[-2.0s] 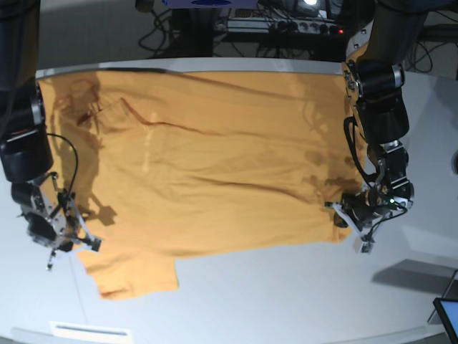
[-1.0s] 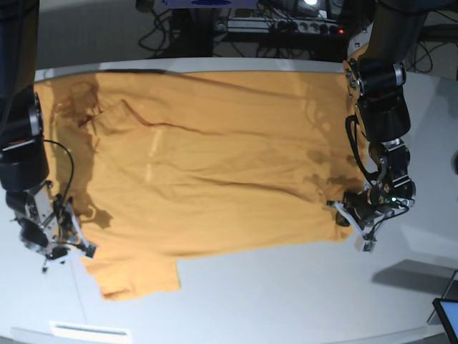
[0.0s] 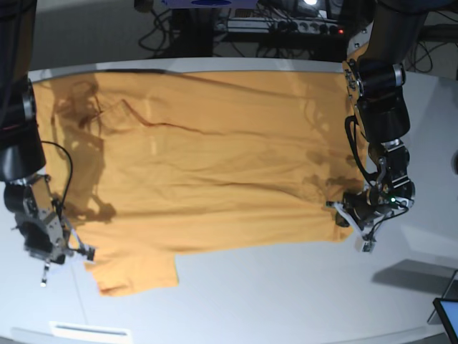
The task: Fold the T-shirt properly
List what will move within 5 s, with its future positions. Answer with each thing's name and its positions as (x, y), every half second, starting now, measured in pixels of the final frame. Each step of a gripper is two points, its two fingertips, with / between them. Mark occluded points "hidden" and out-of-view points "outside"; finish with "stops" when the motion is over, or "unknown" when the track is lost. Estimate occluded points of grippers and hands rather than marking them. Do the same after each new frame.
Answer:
robot's right gripper: (57, 248)/(57, 251) (57, 220)/(51, 241) (62, 241)/(58, 265) (66, 215)/(62, 239) (65, 215)/(64, 223) (57, 239)/(56, 242) (81, 228)/(77, 253) (73, 215)/(69, 238) (62, 219)/(62, 223) (67, 196)/(67, 200) (53, 210)/(49, 231)

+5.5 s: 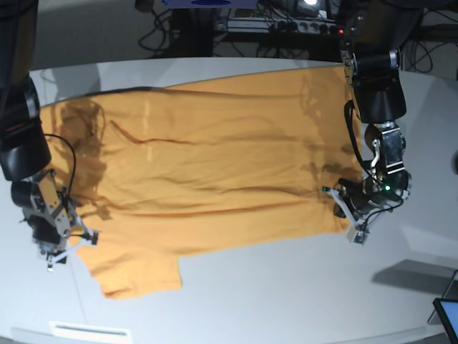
robot's right gripper: (63, 218)/(56, 244) (57, 217)/(56, 223) (56, 230)/(56, 234) (51, 247)/(43, 260) (53, 225)/(36, 243) (61, 244)/(40, 254) (72, 223)/(51, 229) (83, 221)/(67, 226) (76, 217)/(71, 219) (51, 219)/(45, 222) (74, 227)/(53, 234)

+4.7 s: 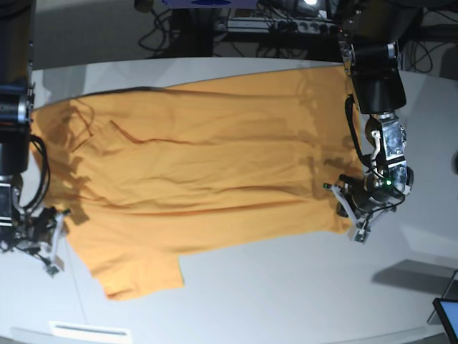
orange T-shirt: (195, 174) (195, 174) (195, 173) (195, 173) (194, 172) (195, 171) (195, 168) (195, 165) stops
robot's left gripper: (337, 210)/(336, 209) (334, 204)/(333, 203) (335, 201)/(333, 201) (334, 201)/(333, 200) (334, 195)/(333, 194) (340, 195)/(339, 194) (340, 194)/(338, 193) (341, 201)/(340, 201) (341, 196)/(339, 195) stops
robot's right gripper: (66, 231)/(53, 238) (85, 230)/(65, 237) (90, 228)/(72, 233) (79, 235)/(61, 240) (82, 230)/(64, 234) (75, 223)/(72, 225) (68, 216)/(65, 217) (42, 219)/(39, 220) (79, 219)/(58, 225) (79, 222)/(76, 223) (56, 236)/(54, 237)

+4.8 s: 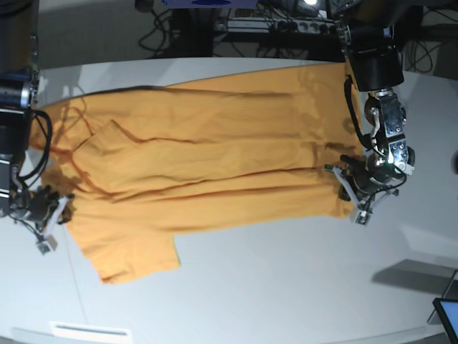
orange T-shirt: (195, 162) (196, 163) (197, 163) (198, 162) (199, 162) (200, 162) (200, 162) (200, 163) (202, 164) (199, 157) (188, 145)
robot's left gripper: (340, 194)/(339, 194) (338, 199)/(337, 198) (340, 198)/(339, 197) (343, 195)/(342, 195) (343, 195)/(342, 195) (343, 195)/(341, 195) (341, 195)/(340, 195) (343, 197)/(341, 197) (355, 208)/(353, 207) (358, 201)/(357, 201) (351, 171)/(349, 171)
robot's right gripper: (68, 221)/(66, 222) (64, 243)/(60, 245) (92, 232)/(72, 237) (85, 239)/(66, 245) (90, 230)/(71, 233) (90, 229)/(83, 230) (80, 237)/(78, 238) (81, 243)/(79, 243) (71, 257)/(70, 258) (79, 255)/(77, 256) (62, 226)/(60, 227)

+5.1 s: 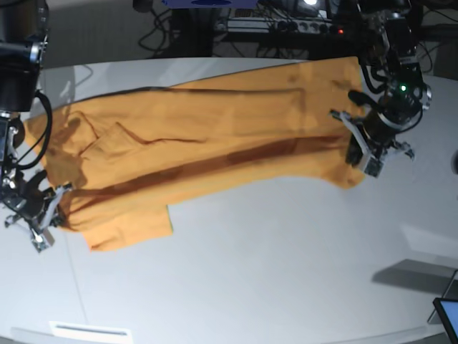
orange T-shirt: (186, 143) (180, 136) (179, 133) (180, 134) stops
robot's left gripper: (347, 157)/(346, 156) (339, 116)/(338, 115) (332, 96)/(331, 95) (329, 103)/(328, 102) (330, 106)/(329, 106) (330, 106)/(328, 106) (330, 106)/(329, 106) (331, 106)/(329, 106) (332, 108)/(331, 108) stops
robot's right gripper: (63, 224)/(61, 225) (61, 217)/(59, 218) (61, 209)/(60, 210) (43, 205)/(20, 212) (84, 228)/(63, 237) (113, 226)/(94, 234) (111, 238)/(92, 243) (116, 230)/(115, 231) (86, 221)/(85, 222) (53, 205)/(52, 206) (67, 176)/(60, 181)

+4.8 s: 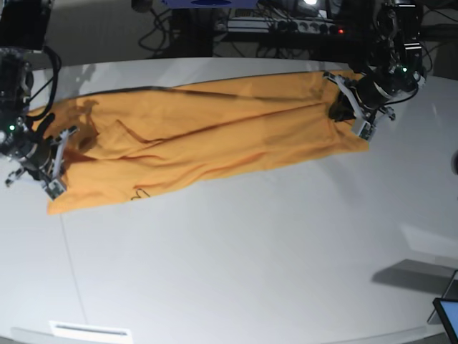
orange T-shirt: (182, 134) (182, 134) (199, 134) (206, 133) (205, 133) (205, 133) (205, 134) (204, 135) (204, 135) (196, 137) (177, 140)
robot's left gripper: (332, 112)/(331, 111) (334, 112)/(333, 112) (360, 117)/(359, 116) (367, 133)/(345, 126) (388, 121)/(365, 116) (404, 117)/(381, 116) (398, 110)/(379, 113) (375, 126)/(358, 126) (361, 124)/(357, 123) (341, 141)/(337, 140) (289, 153)/(285, 152)
robot's right gripper: (61, 173)/(60, 173) (64, 186)/(43, 198) (131, 156)/(129, 158) (180, 151)/(178, 153) (205, 147)/(203, 149) (224, 120)/(222, 122) (225, 121)/(224, 123) (225, 121)/(224, 123) (224, 123)/(223, 125) (222, 123)/(220, 125) (220, 123)/(219, 124)

